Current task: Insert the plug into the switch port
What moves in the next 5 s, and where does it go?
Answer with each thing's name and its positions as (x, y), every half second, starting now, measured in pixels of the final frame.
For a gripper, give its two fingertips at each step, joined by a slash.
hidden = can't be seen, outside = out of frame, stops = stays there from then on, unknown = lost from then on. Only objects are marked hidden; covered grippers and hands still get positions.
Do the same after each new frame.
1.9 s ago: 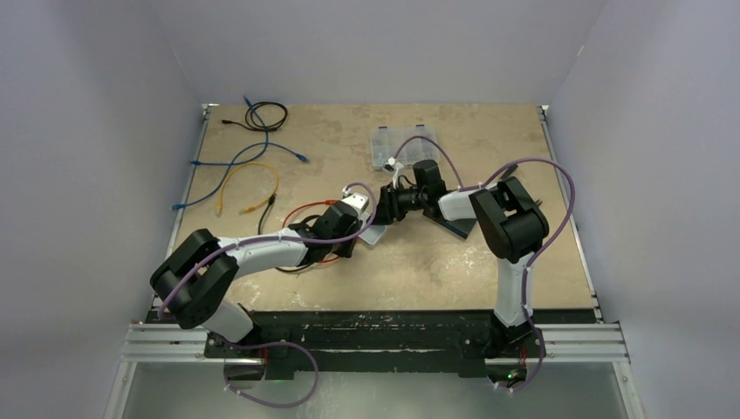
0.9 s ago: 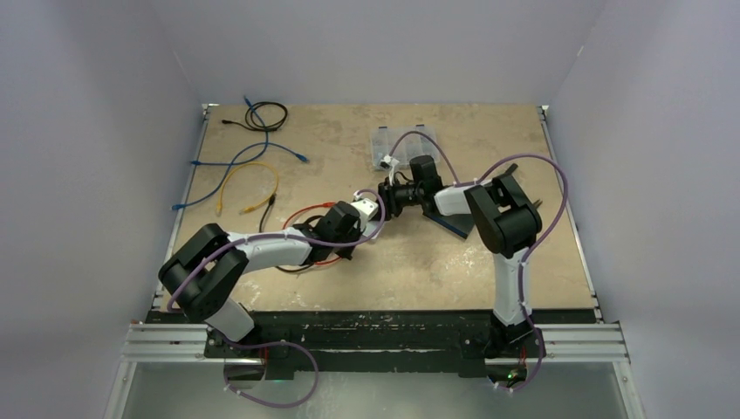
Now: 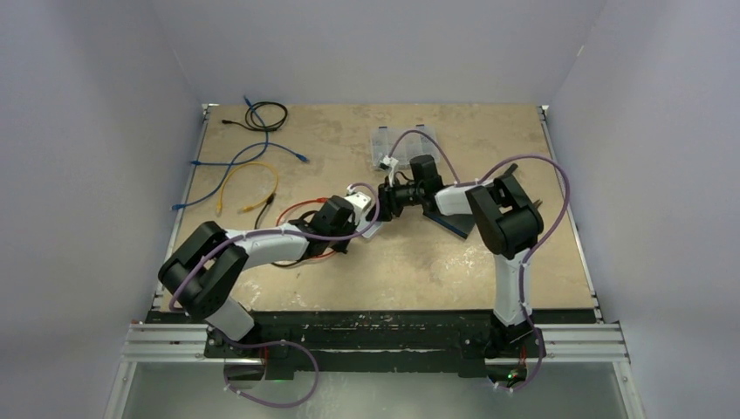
red network cable: (309, 227) (320, 214) stops
short black network cable: (290, 238) (298, 219) stops
robot's left gripper: (346, 238)/(347, 239) (349, 228)/(354, 231) (312, 190)/(333, 193) (265, 166)/(286, 164) (246, 196)/(263, 194) (242, 202)/(258, 200) (246, 206)/(260, 205) (253, 206)/(264, 205) (264, 206)/(274, 205) (264, 207)/(267, 207) (263, 186)/(265, 185)
robot's right gripper: (365, 220)/(369, 214) (376, 219)/(384, 214) (379, 216)/(392, 210) (382, 208)/(400, 201) stops

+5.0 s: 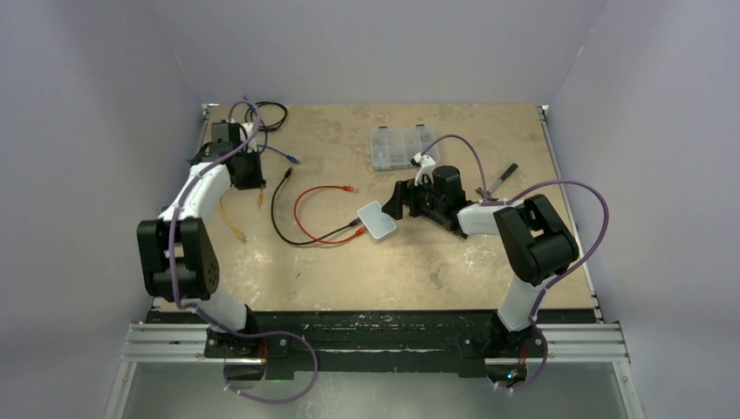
yellow network cable: (239, 194) (273, 205) (288, 208) (302, 200) (306, 192) (311, 196) (319, 220) (319, 220) (320, 216) (320, 214) (313, 209)
robot's left gripper: (263, 186)/(265, 186) (289, 193)/(290, 193) (304, 195)/(305, 195) (318, 190)/(319, 189) (317, 172)/(318, 172) (321, 178)/(322, 178) (342, 206)/(346, 204) (315, 184)/(327, 180) (250, 194)/(274, 188) (244, 199)/(268, 193) (243, 200)/(268, 194)
robot's right gripper: (383, 208)/(403, 201) (378, 205)/(397, 192) (345, 227)/(363, 205) (331, 243)/(349, 221) (330, 245)/(347, 226) (318, 266)/(334, 239) (321, 262)/(338, 234) (314, 265)/(327, 238) (305, 263)/(317, 241) (306, 256)/(313, 242) (311, 240)/(312, 239)

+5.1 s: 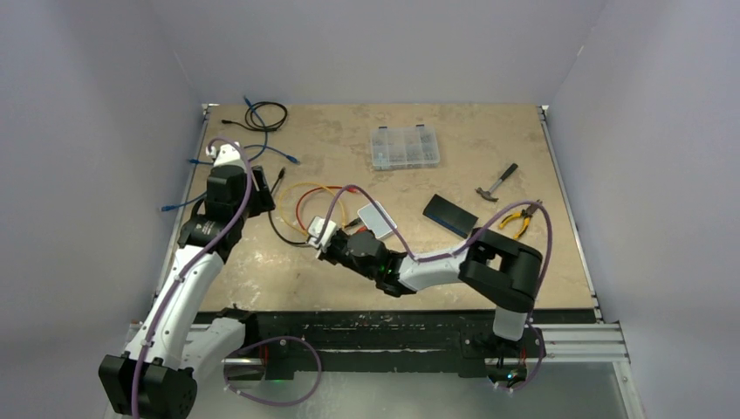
yellow network cable: (311, 207) (296, 167) (293, 175) (317, 218) (322, 217) (322, 219) (320, 222) (317, 226) (315, 229) stops
robot's left gripper: (243, 200)/(268, 194) (242, 196)/(267, 192) (256, 194)/(281, 195) (298, 195)/(318, 207) (325, 187)/(340, 218) (318, 198)/(334, 233) (332, 223)/(340, 257) (342, 240)/(344, 261) (348, 249)/(349, 264) stops
robot's right gripper: (310, 234)/(311, 233) (313, 176)/(313, 176) (314, 190)/(314, 188) (338, 235)/(338, 234) (355, 233)/(355, 232) (352, 235)/(352, 234) (352, 239)/(352, 238) (351, 245)/(351, 244) stops

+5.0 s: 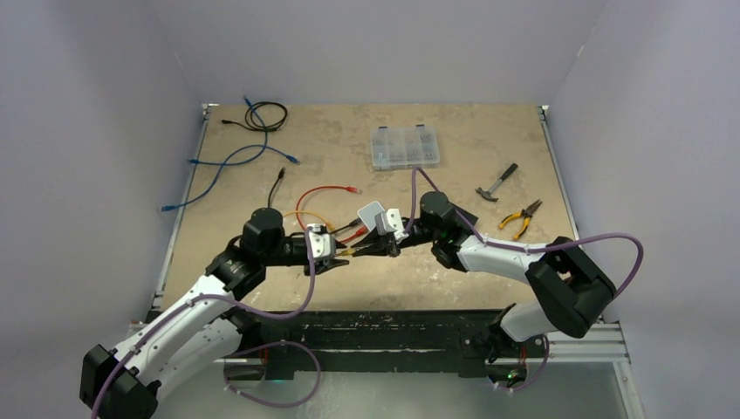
yellow network cable: (311, 230) (310, 229) (303, 227) (256, 226) (226, 225) (266, 243) (305, 261) (316, 262) (320, 257) stops
robot's left gripper: (348, 249)/(349, 261) (348, 253)/(348, 255) (344, 246)/(345, 248) (292, 189)/(294, 190) (276, 185)/(278, 186) (322, 223)/(324, 224) (356, 242)/(358, 244) (361, 248)/(362, 249) (360, 247)/(361, 248) (359, 243)/(360, 244) (358, 241)/(359, 242)
robot's right gripper: (351, 250)/(351, 249) (351, 251)/(351, 250) (352, 252)/(350, 239) (358, 236)/(362, 213) (374, 207)/(391, 186) (391, 200)/(410, 190) (387, 205)/(404, 197) (385, 212)/(400, 204) (380, 216)/(392, 208) (374, 216)/(383, 206) (369, 218)/(376, 207)

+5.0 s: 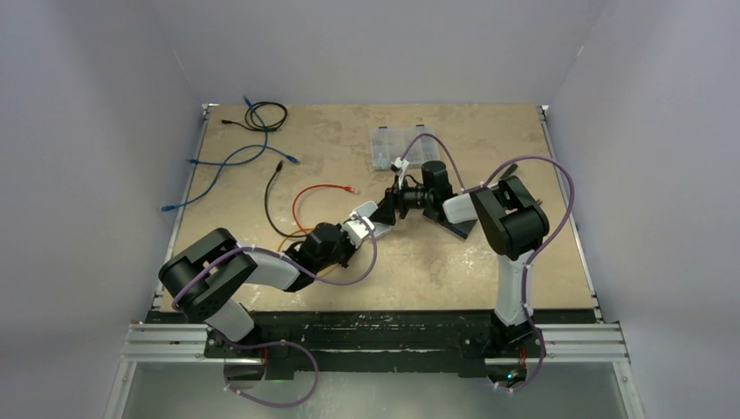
short black network cable: (298, 213) (297, 220) (297, 222) (297, 222) (297, 222) (297, 222) (298, 223) (299, 224) (299, 225) (296, 226) (291, 228)
robot's left gripper: (358, 241)/(359, 242) (357, 240)/(358, 241) (360, 245)/(361, 247) (360, 247)/(361, 248) (364, 247)/(365, 248) (363, 245)/(364, 246) (366, 244)/(367, 245) (366, 242)/(367, 244) (371, 241)/(372, 242) (369, 235)/(370, 236) (367, 230)/(369, 230)

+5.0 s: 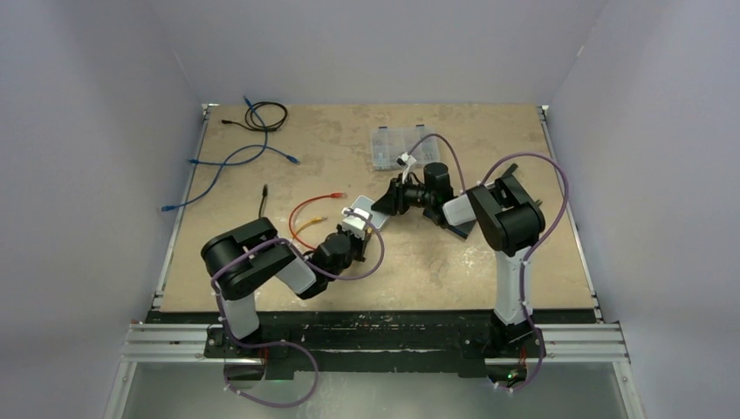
white network switch: (369, 214) (360, 214) (353, 214) (348, 214) (344, 214) (350, 221) (356, 226) (355, 224) (349, 218) (344, 213) (343, 212)
red network cable: (318, 221) (312, 221) (305, 224) (300, 224) (296, 222) (298, 225) (303, 229) (302, 231) (299, 231) (296, 228) (295, 226)
short black network cable: (291, 228) (283, 229) (276, 234) (271, 234) (264, 232) (268, 235) (274, 239) (275, 241) (272, 244) (267, 244) (265, 244)
yellow network cable: (321, 244) (318, 245) (314, 247) (310, 247) (306, 246) (307, 247) (310, 249) (310, 248) (308, 246) stops
robot's left gripper: (367, 230)/(369, 230) (362, 230)/(364, 231) (353, 231)/(354, 232) (346, 230)/(347, 231) (339, 230)/(341, 231) (348, 240)/(350, 241) (352, 244)/(353, 245) (355, 243)/(356, 245) (351, 234)/(353, 234) (348, 227)/(350, 228) (347, 227)/(349, 227)
robot's right gripper: (371, 209)/(374, 206) (365, 209)/(369, 206) (356, 212)/(359, 208) (351, 213)/(353, 208) (349, 214)/(351, 209) (357, 224)/(360, 216) (362, 230)/(368, 223) (359, 225)/(363, 218) (353, 219)/(356, 212) (350, 214)/(353, 207) (350, 213)/(352, 206)

